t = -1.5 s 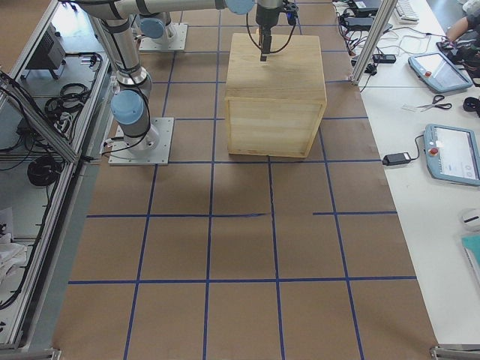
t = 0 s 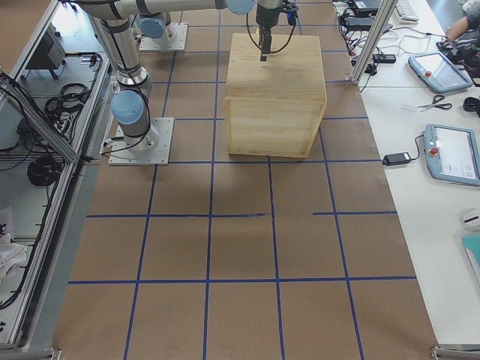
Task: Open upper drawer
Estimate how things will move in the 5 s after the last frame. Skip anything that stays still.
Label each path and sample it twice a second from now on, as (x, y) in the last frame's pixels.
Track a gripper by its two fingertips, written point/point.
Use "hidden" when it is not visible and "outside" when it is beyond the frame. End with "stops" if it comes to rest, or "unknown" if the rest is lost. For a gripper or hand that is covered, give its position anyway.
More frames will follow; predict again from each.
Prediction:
robot's left gripper: outside (260, 7)/(265, 12) (266, 32)/(272, 34) (266, 44)/(272, 46) (267, 46)/(272, 48) (267, 47)/(272, 49) (267, 49)/(271, 51) (267, 50)/(271, 53) (268, 48)/(271, 52) (267, 44)/(269, 50) (267, 42)/(269, 48)

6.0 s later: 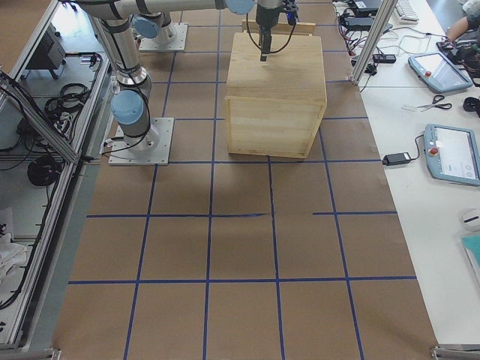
robot's left gripper: (270, 34)/(272, 39) (270, 30)/(273, 35) (271, 28)/(273, 33) (271, 27)/(274, 32) (272, 26)/(275, 31) (270, 26)/(273, 31) (269, 25)/(272, 31) (267, 26)/(270, 31) (266, 26)/(269, 31) (265, 21)/(268, 25) (262, 3)/(264, 7)

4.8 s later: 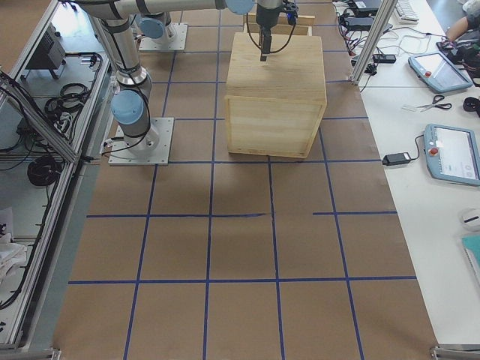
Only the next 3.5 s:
robot's left gripper: (264, 13)/(266, 16) outside outside outside outside outside outside outside

